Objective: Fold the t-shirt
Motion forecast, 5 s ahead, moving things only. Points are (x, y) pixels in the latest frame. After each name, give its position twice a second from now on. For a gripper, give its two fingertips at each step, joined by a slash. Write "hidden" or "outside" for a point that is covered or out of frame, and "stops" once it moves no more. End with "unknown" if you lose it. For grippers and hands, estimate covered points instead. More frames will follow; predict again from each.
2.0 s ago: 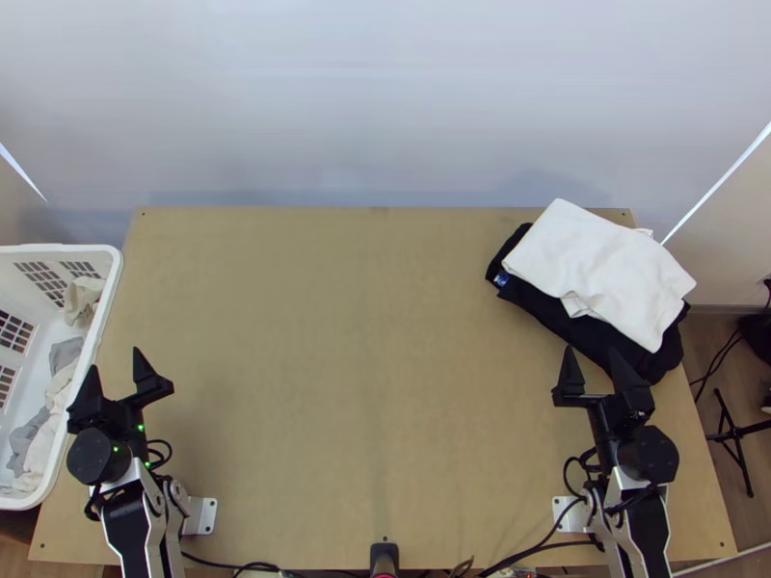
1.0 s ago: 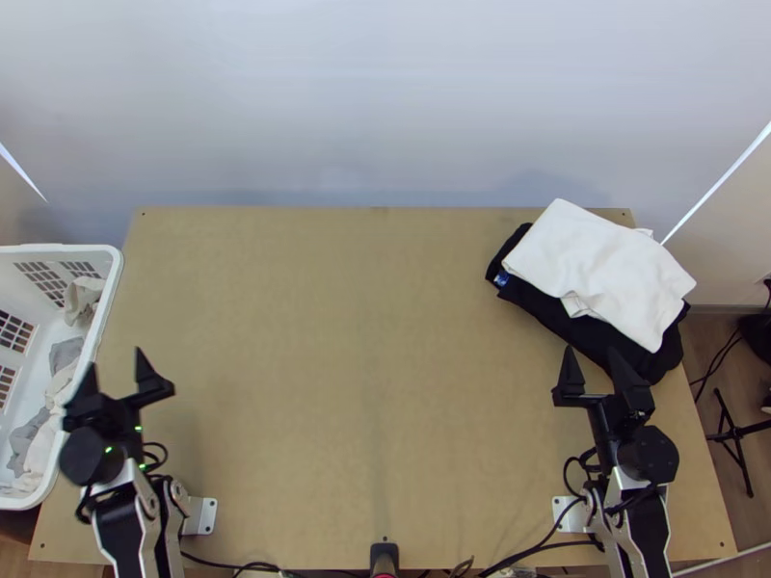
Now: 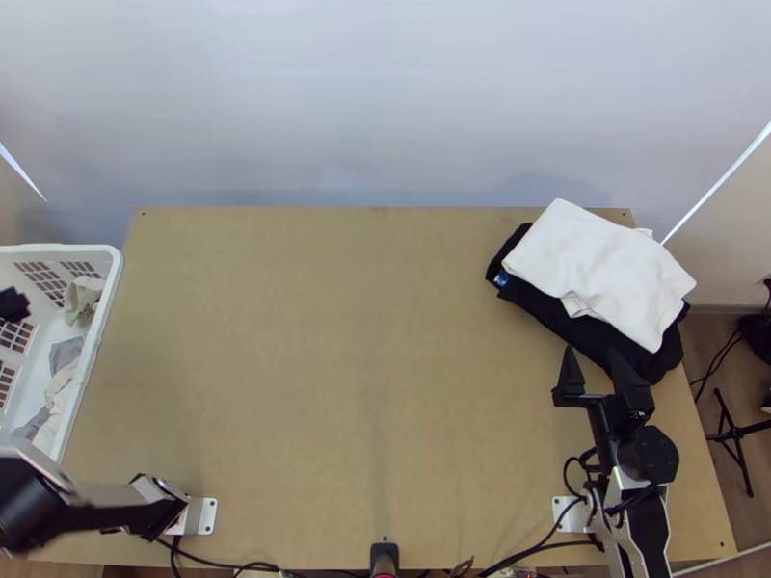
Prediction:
cream t-shirt: (70, 349) (70, 349) (70, 349) (70, 349) (63, 339) (46, 314) (46, 272) (80, 245) (227, 294) (389, 300) (504, 313)
robot's left gripper: outside/(22, 304) outside/(34, 350) (29, 371)/(59, 368) (44, 377)/(69, 376) (32, 362)/(32, 362) outside outside (42, 98)/(42, 98) (309, 223)/(309, 223) (481, 236)/(481, 236) (538, 132)/(538, 132)

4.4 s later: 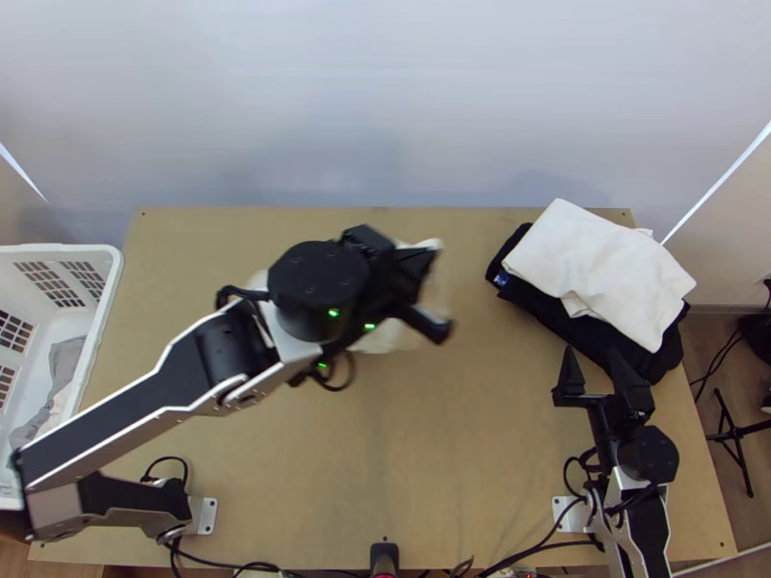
cream t-shirt: (355, 299) (524, 307) (425, 336) (357, 357) (343, 363) (348, 365) (348, 355) (338, 340) stops
robot's left gripper: (449, 246)/(449, 246) (558, 162)/(558, 162) (348, 163)/(348, 163) (201, 263)/(201, 263) (162, 312)/(162, 312) (193, 293)/(193, 293) (223, 241)/(223, 241) (199, 229)/(223, 220) (168, 234)/(206, 228) (148, 291)/(192, 288) (111, 330)/(157, 317)

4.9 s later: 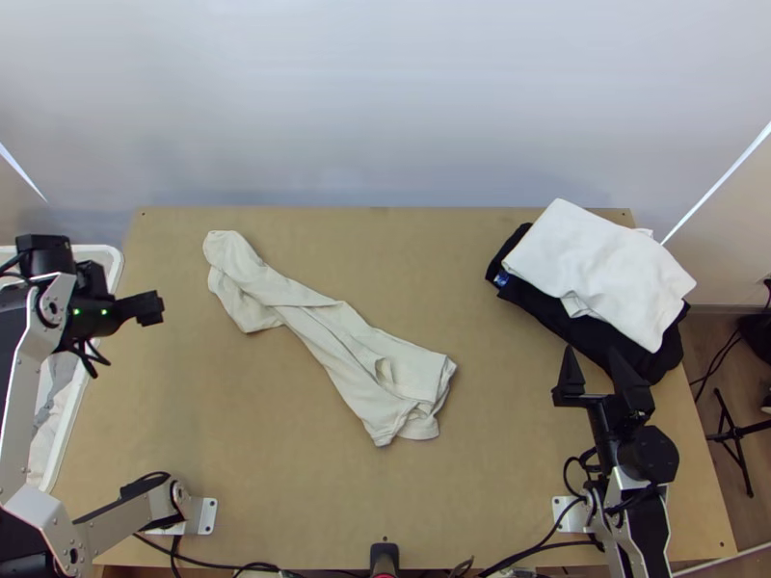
robot's right gripper: (564, 346)/(609, 348) (542, 350)/(586, 343) (471, 348)/(500, 347) (438, 340)/(461, 364) (438, 348)/(453, 367) (441, 349)/(449, 359) (436, 350)/(443, 357) (438, 349)/(446, 357) (438, 355)/(447, 363) (432, 354)/(441, 361) (433, 350)/(442, 356)

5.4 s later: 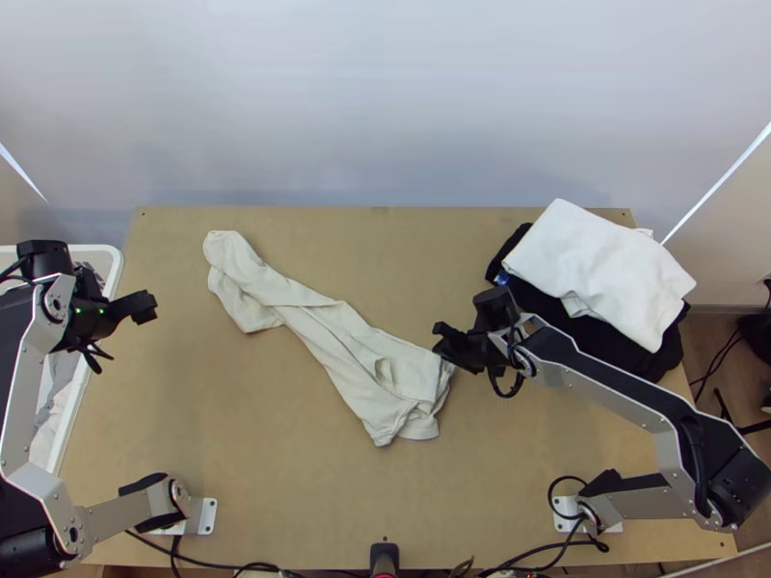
cream t-shirt: (337, 340) (337, 340) (343, 334) (349, 328) stops
robot's left gripper: (108, 333)/(152, 315) (108, 334)/(152, 317) (113, 334)/(156, 316) (118, 333)/(161, 316) (119, 338)/(162, 321) (123, 339)/(166, 322) (120, 339)/(162, 322) (114, 336)/(157, 319) (111, 338)/(154, 321) (105, 342)/(148, 324) (104, 341)/(147, 323)
robot's right gripper: (431, 350)/(441, 356) (433, 358)/(437, 360) (426, 314)/(426, 314) (435, 255)/(435, 255) (429, 242)/(460, 251) (449, 279)/(468, 288) (443, 294)/(459, 305) (438, 297)/(447, 303) (423, 267)/(427, 269) (433, 280)/(448, 288) (444, 295)/(459, 302)

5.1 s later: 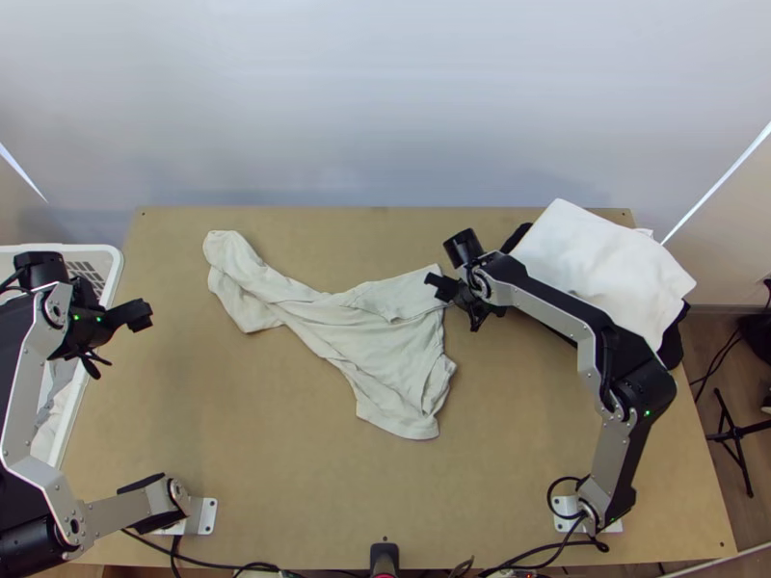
robot's left gripper: (104, 341)/(147, 323) (104, 341)/(147, 323) (103, 342)/(146, 324) (106, 348)/(149, 330) (118, 345)/(160, 328) (113, 344)/(155, 326) (109, 342)/(151, 324) (105, 340)/(147, 322) (112, 327)/(155, 314) (169, 257)/(201, 246) (213, 236)/(240, 231)
robot's right gripper: (445, 298)/(461, 305) (451, 299)/(453, 300) (429, 255)/(429, 255) (417, 224)/(432, 230) (433, 268)/(448, 272) (433, 294)/(446, 294) (428, 293)/(441, 292) (432, 291)/(436, 291) (453, 292)/(453, 292) (471, 306)/(472, 306) (493, 295)/(494, 295)

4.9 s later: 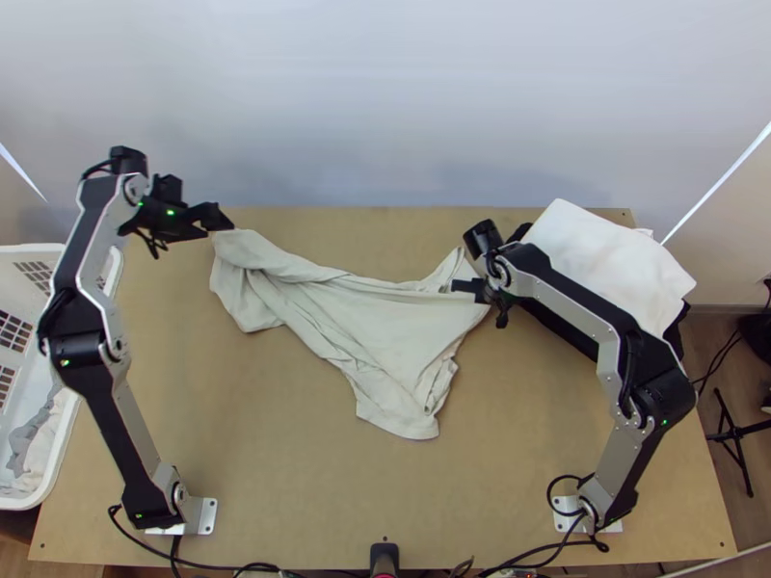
cream t-shirt: (361, 319) (363, 318) (358, 310) (354, 302) (349, 303) (349, 303) (349, 303) (350, 303) (350, 300) (350, 256) (350, 202)
robot's left gripper: (208, 236)/(236, 228) (211, 249)/(239, 252) (238, 239)/(240, 239) (237, 185)/(237, 185) (234, 185)/(260, 175) (237, 227)/(265, 240) (250, 229)/(272, 244) (252, 224)/(274, 238) (261, 223)/(264, 224) (239, 182)/(239, 182) (185, 138)/(185, 138)
robot's right gripper: (491, 298)/(492, 298) (496, 290)/(497, 290) (494, 291)/(494, 291) (488, 292)/(489, 292) (479, 295)/(480, 295) (478, 295)/(479, 295) (479, 287)/(480, 287) (478, 276)/(479, 276) (482, 266)/(483, 266) (507, 226)/(508, 226) (540, 151)/(541, 151)

